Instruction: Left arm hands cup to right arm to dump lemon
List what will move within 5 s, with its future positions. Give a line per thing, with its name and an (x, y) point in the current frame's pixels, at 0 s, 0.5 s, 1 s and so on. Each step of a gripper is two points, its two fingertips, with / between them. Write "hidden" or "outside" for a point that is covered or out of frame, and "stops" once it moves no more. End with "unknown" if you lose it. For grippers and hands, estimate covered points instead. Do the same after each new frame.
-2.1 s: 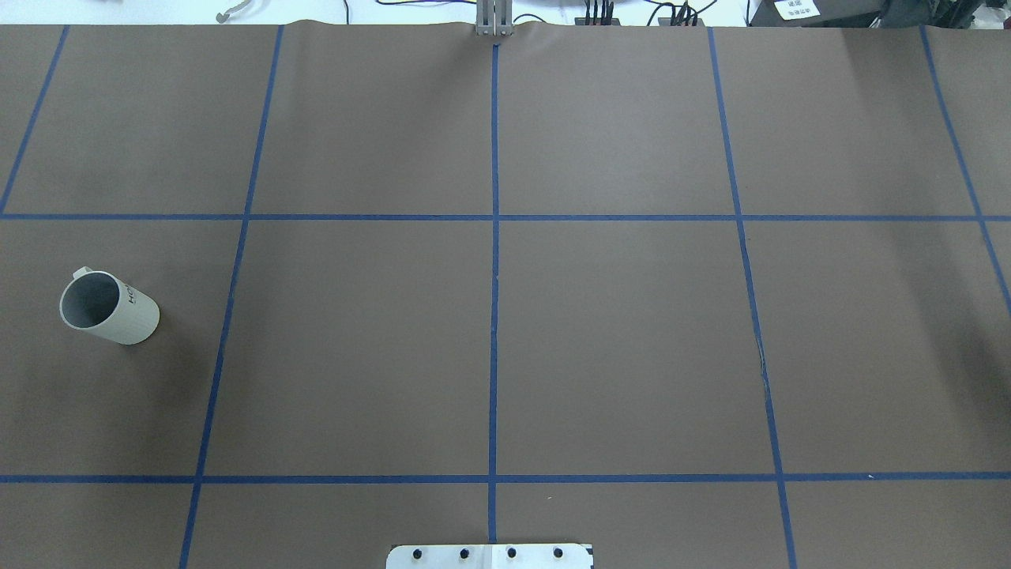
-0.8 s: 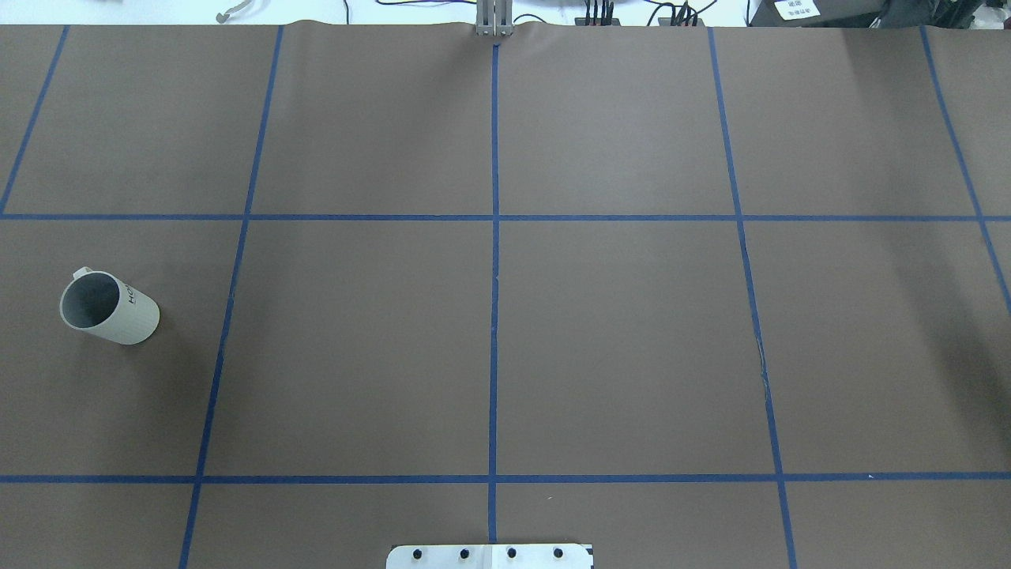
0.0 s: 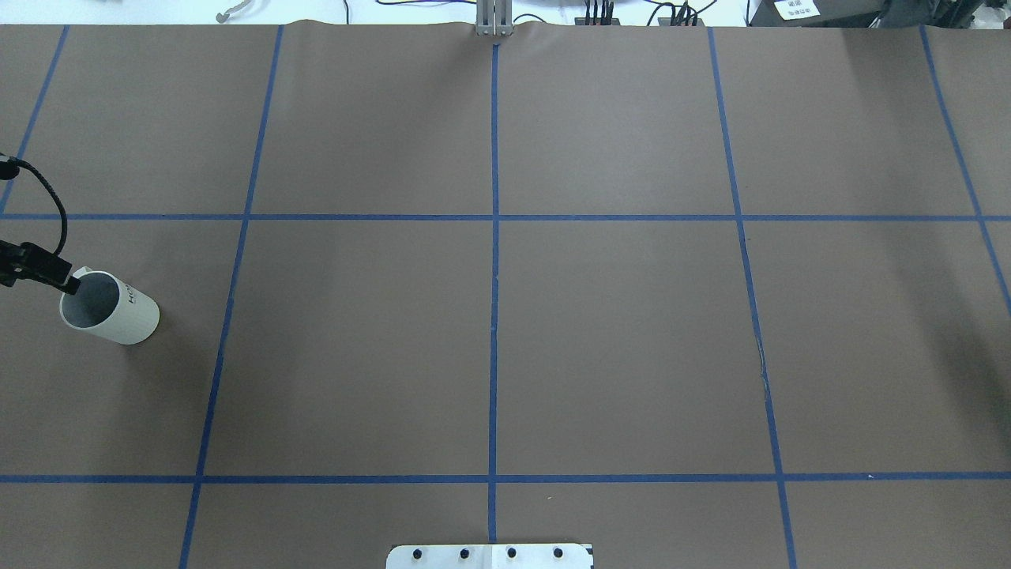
white mug: (111, 307) (111, 307) (111, 287) (112, 265) (123, 240) (209, 197) (335, 177) (429, 173) (470, 166) (488, 175) (502, 182)
yellow-green lemon: hidden hidden hidden hidden hidden hidden hidden hidden (472, 178) (490, 186) (504, 194)
robot's left gripper: (14, 277)/(72, 285) (34, 295)/(88, 305) (59, 308)/(85, 313) (65, 292)/(67, 292) (92, 225)/(94, 225) (191, 185)/(194, 184) (329, 194)/(331, 192) (418, 181)/(420, 179) (440, 179)/(443, 178) (464, 194)/(467, 192) (474, 199)/(477, 197)
robot's right gripper: outside outside outside outside (997, 174)/outside (868, 179)/(913, 184) (748, 192)/(789, 187) (596, 229)/(645, 215) (509, 264)/(568, 238) (489, 254)/(551, 225) (487, 249)/(549, 221)

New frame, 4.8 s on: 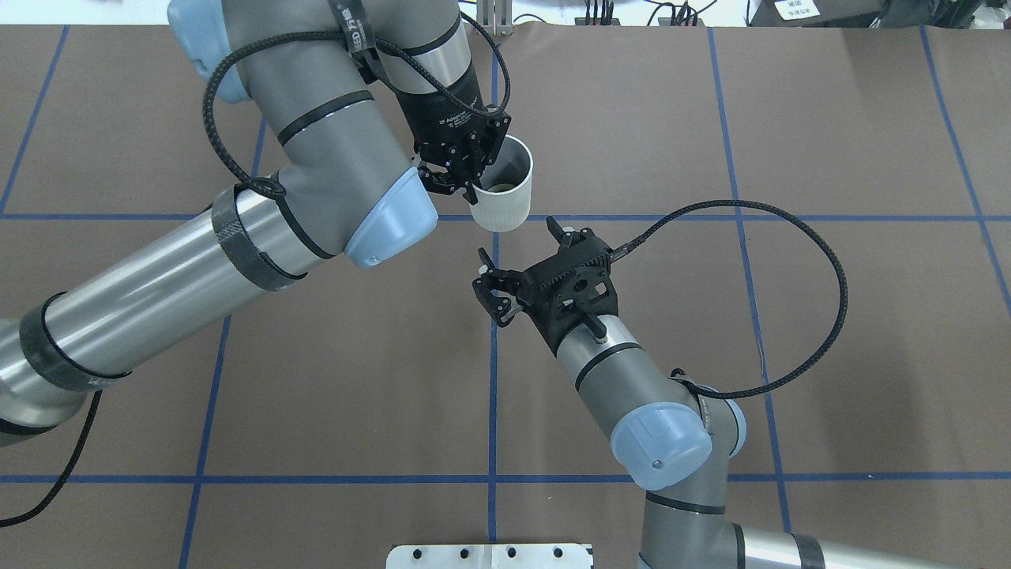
white mug: (501, 182) (506, 186) (515, 200) (517, 205) (518, 210) (521, 215) (527, 224) (528, 226) (526, 225) (526, 224) (629, 202)
yellow-green lemon: (502, 194) (507, 197) (515, 210) (517, 215) (518, 219) (521, 228) (527, 238) (529, 240) (530, 240) (531, 240) hidden
robot's left gripper: (472, 198)/(475, 197) (477, 201)/(479, 199) (485, 215)/(488, 213) (489, 221)/(491, 219) (488, 226)/(490, 224) (490, 233)/(493, 231) (497, 244)/(499, 242) (499, 249)/(502, 248) (494, 246)/(510, 236) (449, 201)/(515, 154) (427, 187)/(493, 138)
robot's right gripper: (486, 251)/(548, 223) (488, 245)/(551, 219) (487, 244)/(551, 218) (488, 243)/(551, 217) (488, 242)/(552, 217) (490, 237)/(555, 214) (491, 237)/(556, 214) (492, 237)/(555, 215) (495, 237)/(553, 216) (504, 232)/(561, 211) (596, 214)/(652, 197)

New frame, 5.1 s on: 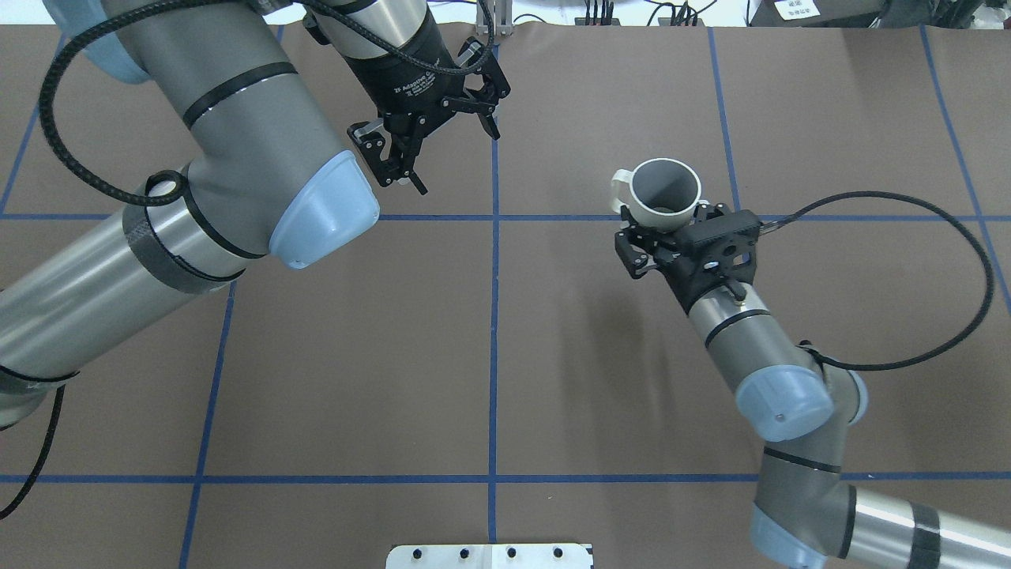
white mug: (659, 196) (788, 200) (919, 228) hidden hidden hidden hidden hidden hidden hidden hidden
robot's right gripper: (630, 210)/(686, 195) (750, 206)/(800, 201) (898, 230)/(940, 230) outside outside outside outside outside outside outside outside

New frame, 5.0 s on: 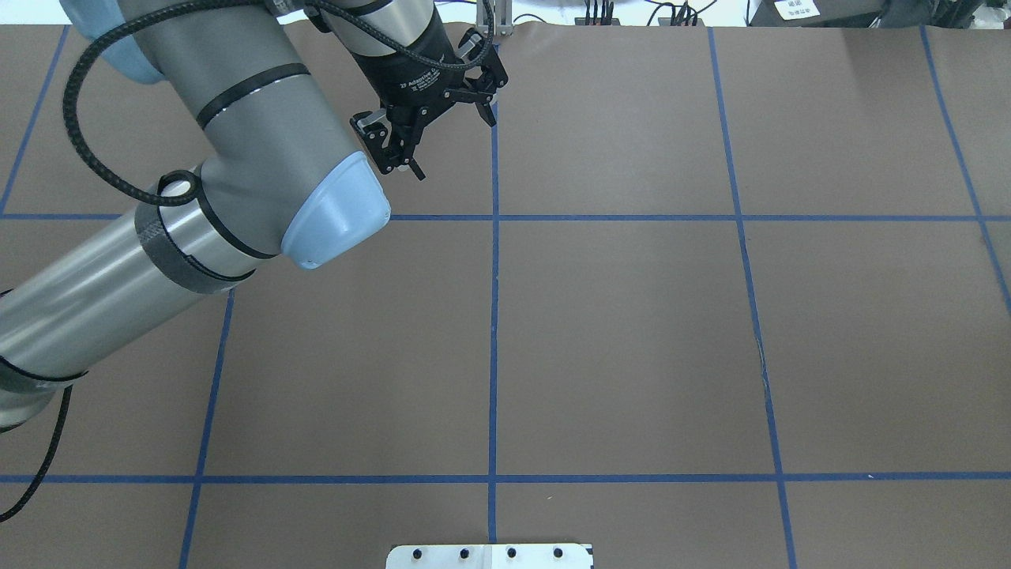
white mug: hidden hidden hidden hidden (978, 115) (839, 99) (670, 137) (600, 168) (560, 179) (534, 189) (537, 184)
robot's left gripper: (421, 171)/(486, 124) (423, 161)/(488, 113) (423, 164)/(488, 117) (422, 168)/(486, 121) (421, 167)/(487, 122) (417, 158)/(483, 116) (412, 152)/(477, 112) (419, 140)/(484, 100) (451, 126)/(515, 87) (457, 137)/(516, 102) (466, 183)/(528, 163)
robot's right gripper: outside outside outside outside (994, 79)/(958, 132) (811, 82)/(825, 121) (632, 131)/(671, 153) (565, 173)/(617, 180) (528, 191)/(584, 194) (509, 194)/(566, 195) (506, 182)/(564, 186)

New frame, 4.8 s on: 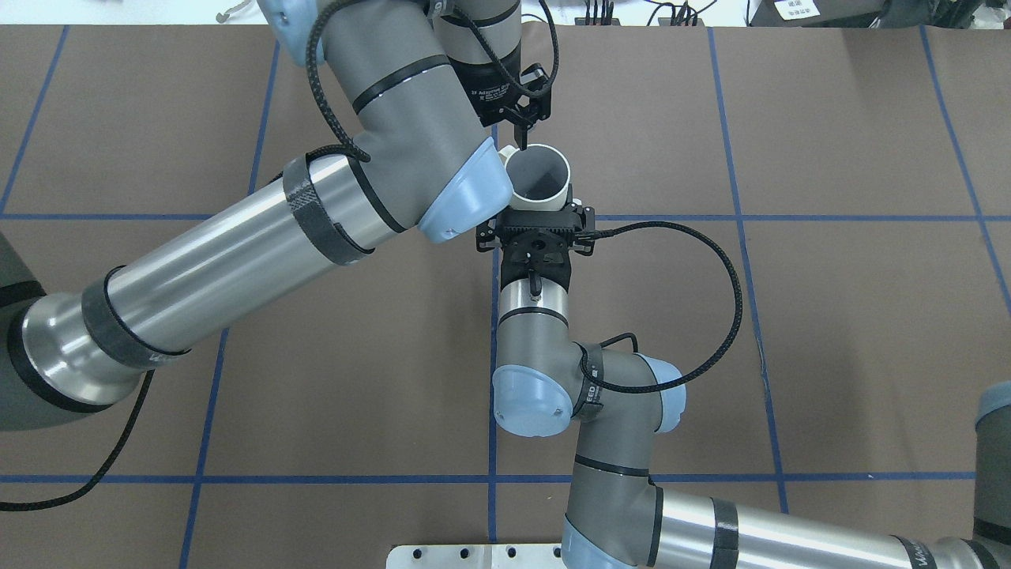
white mug: (537, 183) (536, 185) (539, 188) (540, 190) (540, 190) (540, 189) (540, 188) (541, 186) (546, 182) (540, 151) (465, 158)
robot's left gripper: (459, 164)/(520, 138) (489, 205)/(544, 189) (491, 203)/(544, 187) (487, 194)/(535, 179) (494, 195)/(528, 184) (497, 195)/(524, 186) (504, 193)/(518, 189) (512, 190)/(515, 190) (511, 179)/(514, 178) (498, 133)/(501, 131) (433, 148)/(436, 147)
robot's right gripper: (509, 187)/(566, 190) (500, 177)/(559, 182) (505, 182)/(563, 187) (508, 185)/(566, 189) (509, 185)/(567, 189) (507, 185)/(566, 189) (507, 184)/(566, 188) (505, 186)/(569, 190) (526, 217)/(589, 218) (536, 238)/(597, 238) (560, 209)/(620, 209)

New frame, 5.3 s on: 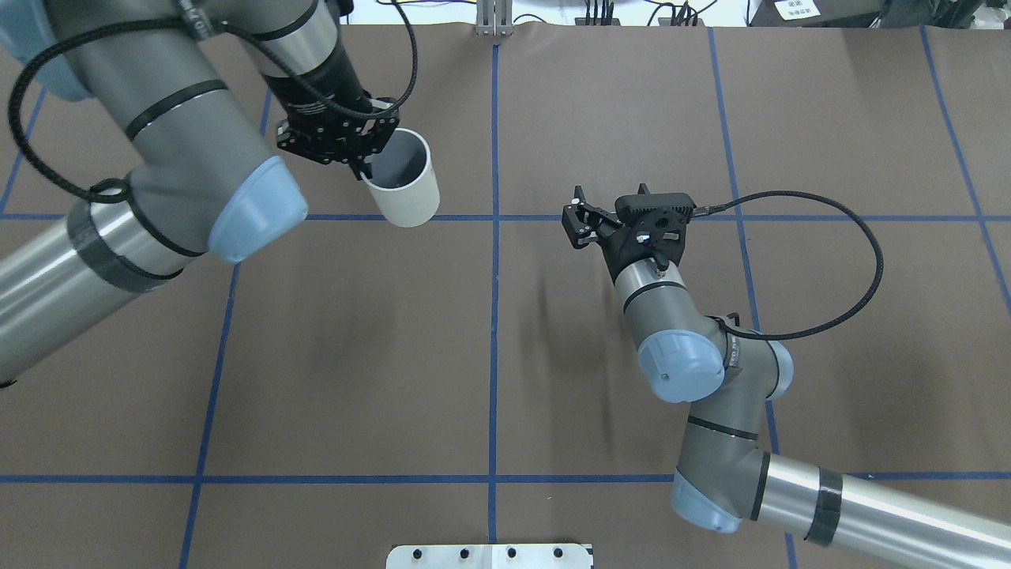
white mug: (401, 177) (268, 206) (155, 224) (93, 258) (88, 277) (95, 278) stops
robot's left gripper: (364, 172)/(367, 171) (218, 198)/(221, 198) (91, 210)/(93, 211) (49, 243)/(52, 243) (26, 249)/(53, 253) outside/(8, 201) outside outside outside outside outside
robot's right gripper: (584, 191)/(643, 190) (689, 171)/(747, 168) (842, 121)/(903, 114) (960, 93)/outside (980, 98)/outside outside outside outside outside outside outside

